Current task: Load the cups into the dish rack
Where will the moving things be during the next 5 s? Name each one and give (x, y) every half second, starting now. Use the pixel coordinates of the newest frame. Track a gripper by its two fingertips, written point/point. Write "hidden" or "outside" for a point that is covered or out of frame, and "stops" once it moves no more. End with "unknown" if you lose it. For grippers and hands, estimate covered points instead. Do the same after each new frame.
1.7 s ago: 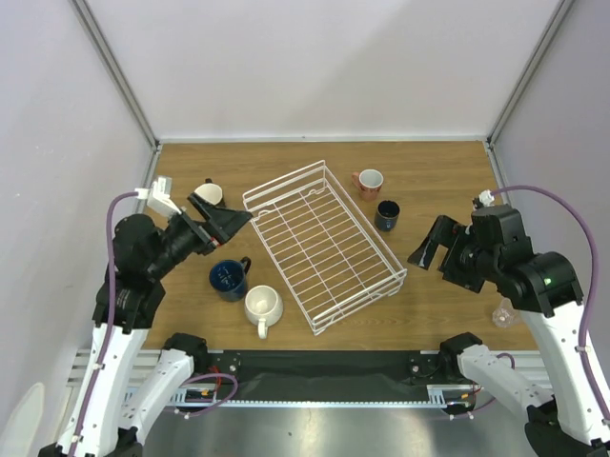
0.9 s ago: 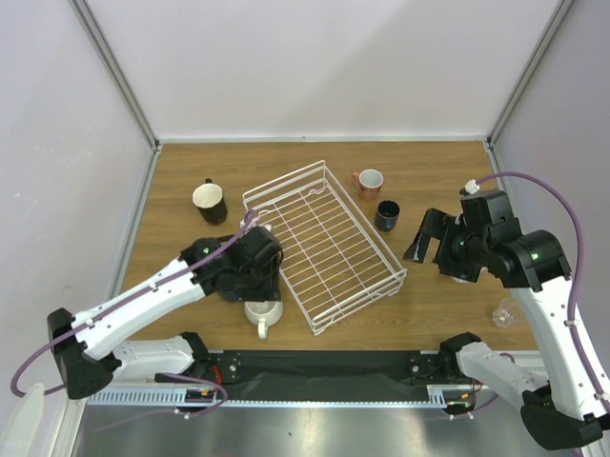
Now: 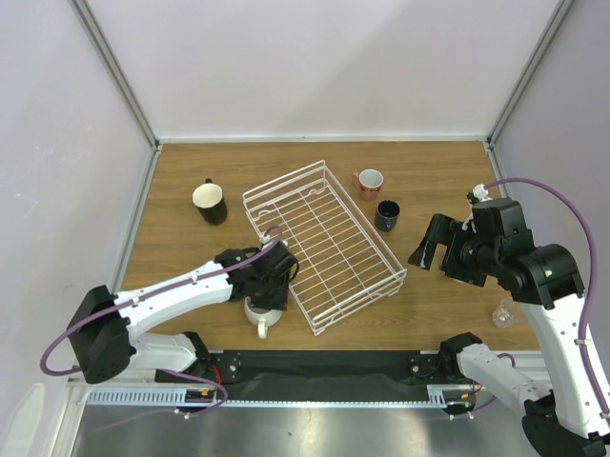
white speckled mug: (263, 308) (276, 277) (288, 247) (306, 213) (315, 196) (316, 193) (313, 197) (320, 186) stops
robot's left gripper: (272, 307)/(285, 308) (274, 313)/(274, 313) (271, 256)/(271, 256) (317, 209)/(317, 209) (316, 191)/(316, 191) (321, 187)/(321, 187) (259, 213)/(274, 207) (207, 234)/(242, 223) (197, 230)/(235, 224) (198, 229)/(236, 226) (214, 242)/(248, 240)
robot's right gripper: (411, 259)/(446, 271) (409, 261)/(443, 272) (386, 260)/(411, 269) (346, 226)/(353, 234) (328, 219)/(334, 230) (317, 218)/(318, 220) (315, 224)/(318, 226) (324, 207)/(329, 206) (320, 205)/(324, 204) (321, 210)/(325, 209) (311, 209)/(335, 204)

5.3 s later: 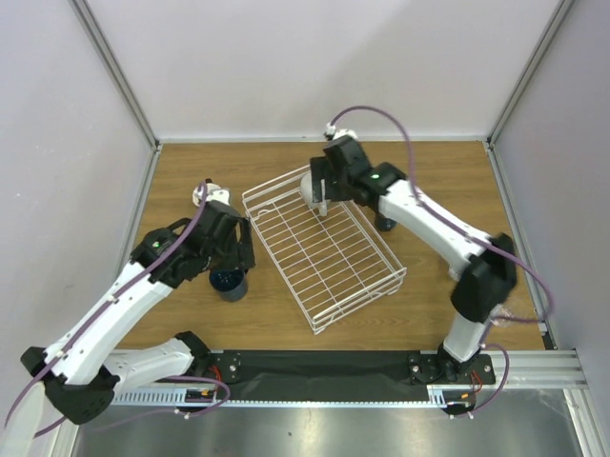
large dark blue mug: (230, 280) (230, 280) (229, 281) (237, 270) (265, 239) (283, 216) (282, 215) (284, 215) (283, 218) (281, 223) (317, 212)
robot's left gripper: (221, 259)/(252, 256) (232, 273)/(260, 270) (237, 281)/(250, 280) (238, 266)/(239, 266) (281, 226)/(281, 226) (280, 209)/(279, 209) (281, 212)/(280, 211) (281, 209)/(280, 208) (282, 211)/(280, 210) (295, 222)/(280, 211) (286, 241)/(285, 222)
robot's right gripper: (317, 192)/(343, 190) (386, 230)/(414, 230) (408, 251)/(435, 253) (376, 246)/(403, 247) (325, 235)/(345, 230) (312, 230)/(327, 219) (298, 223)/(307, 213) (292, 219)/(300, 211) (289, 220)/(297, 212) (282, 224)/(292, 218) (315, 208)/(335, 208)

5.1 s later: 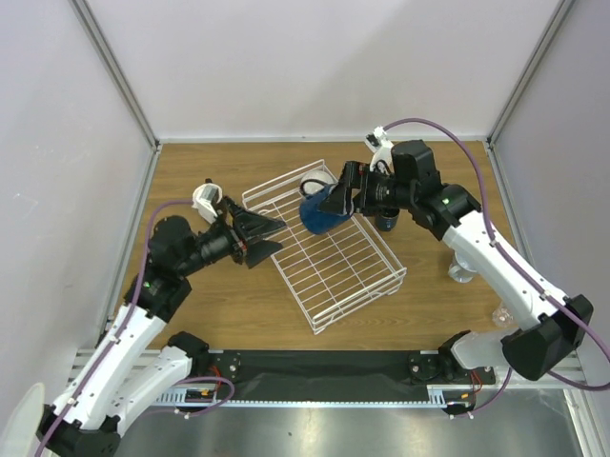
large dark blue mug: (324, 209) (347, 229) (345, 227) stops
black mug with cream interior: (211, 203) (211, 203) (211, 203) (211, 203) (211, 203) hidden (211, 203) (211, 203) (211, 203) (209, 202) (236, 171)
robot's left gripper: (281, 243)/(285, 222) (248, 234)/(273, 216) (234, 234)/(263, 218) (227, 235)/(256, 218) (227, 239)/(257, 222) (218, 222)/(246, 208) (211, 177)/(235, 167) (209, 187)/(231, 177) (217, 199)/(231, 193) (219, 195)/(220, 194) (235, 158)/(236, 157)
robot's right gripper: (320, 207)/(344, 208) (337, 224)/(367, 224) (333, 222)/(363, 222) (330, 219)/(360, 217) (329, 217)/(361, 213) (334, 191)/(368, 188) (386, 186)/(423, 189) (397, 189)/(434, 194) (400, 193)/(436, 200) (400, 193)/(435, 200) (375, 200)/(402, 204)

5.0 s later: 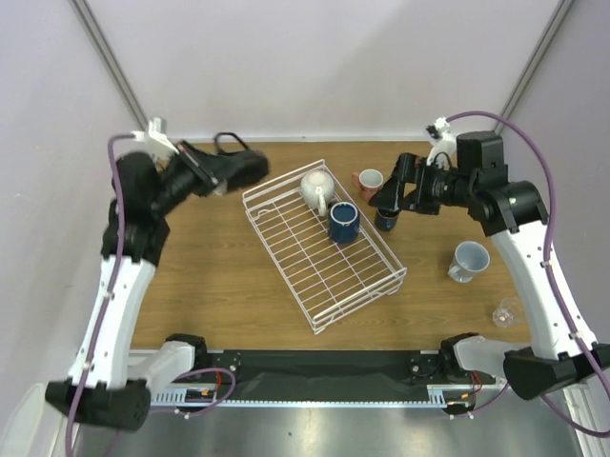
black mug with cream interior: (238, 169) (309, 223) (322, 225) (333, 228) (340, 231) (342, 229) (348, 231) (353, 237) (358, 239) (362, 241) (364, 246)
robot's left gripper: (242, 161)/(243, 161) (301, 216)/(301, 215) (317, 214)/(316, 213) (321, 218)/(320, 217) (330, 221)/(329, 220) (333, 221)/(330, 218) (286, 233)/(287, 219) (272, 245)/(293, 232) (267, 237)/(288, 223) (267, 234)/(289, 220) (272, 234)/(294, 220)
robot's right gripper: (370, 202)/(396, 205) (336, 249)/(349, 235) (345, 245)/(363, 232) (340, 238)/(361, 226) (335, 229)/(352, 219) (338, 229)/(352, 222) (340, 221)/(364, 222) (343, 229)/(372, 230) (345, 235)/(374, 236) (349, 241)/(378, 241) (351, 244)/(380, 243)

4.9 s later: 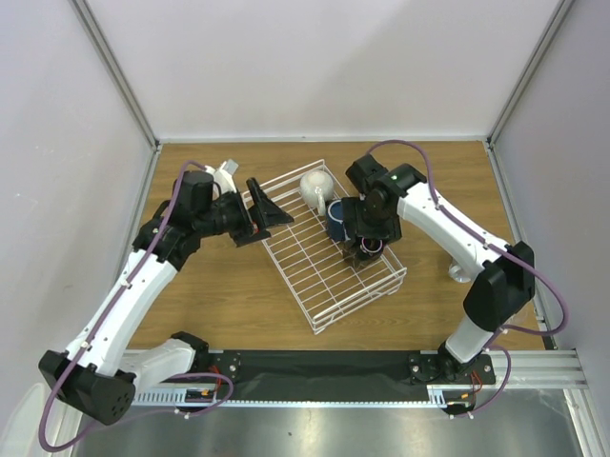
pale blue footed mug: (468, 262) hidden hidden hidden hidden (468, 262) (468, 262) (468, 262) (470, 261) (436, 204) (369, 167)
robot's left gripper: (271, 233)/(292, 219) (271, 232)/(292, 219) (271, 231)/(292, 217) (271, 231)/(291, 217) (271, 232)/(291, 217) (272, 230)/(292, 216) (285, 216)/(307, 205) (279, 214)/(303, 209) (275, 215)/(299, 213) (290, 221)/(306, 215) (341, 222)/(350, 213)
robot's right gripper: (352, 246)/(381, 244) (349, 243)/(377, 241) (349, 244)/(376, 240) (349, 241)/(376, 237) (344, 236)/(376, 230) (386, 193)/(413, 195) (460, 231)/(483, 246) (447, 242)/(463, 252) (459, 255)/(461, 256) (446, 200)/(448, 202) (372, 161)/(372, 162)

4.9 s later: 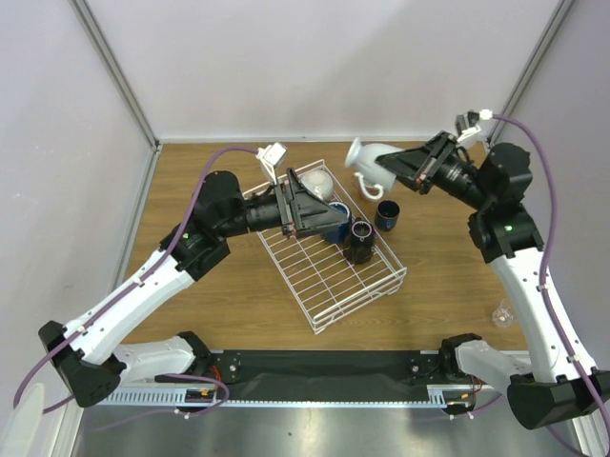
pale blue footed mug: (374, 166) (343, 178) (337, 178) (301, 188) (292, 199) stops
robot's left gripper: (338, 224)/(347, 216) (345, 206)/(352, 198) (345, 202)/(345, 201) (299, 209)/(302, 209) (283, 222)/(286, 222) (281, 223)/(283, 223) (285, 216)/(288, 216) (273, 215)/(292, 216) (272, 207)/(302, 207) (282, 200)/(310, 203) (289, 188)/(315, 190)
robot's right gripper: (379, 158)/(379, 159) (350, 170)/(349, 172) (345, 171)/(344, 175) (398, 180)/(416, 204) (406, 172)/(426, 197) (409, 170)/(429, 195) (399, 171)/(419, 196) (394, 172)/(413, 188) (392, 189)/(407, 197) (393, 208)/(406, 213) (398, 211)/(398, 211)

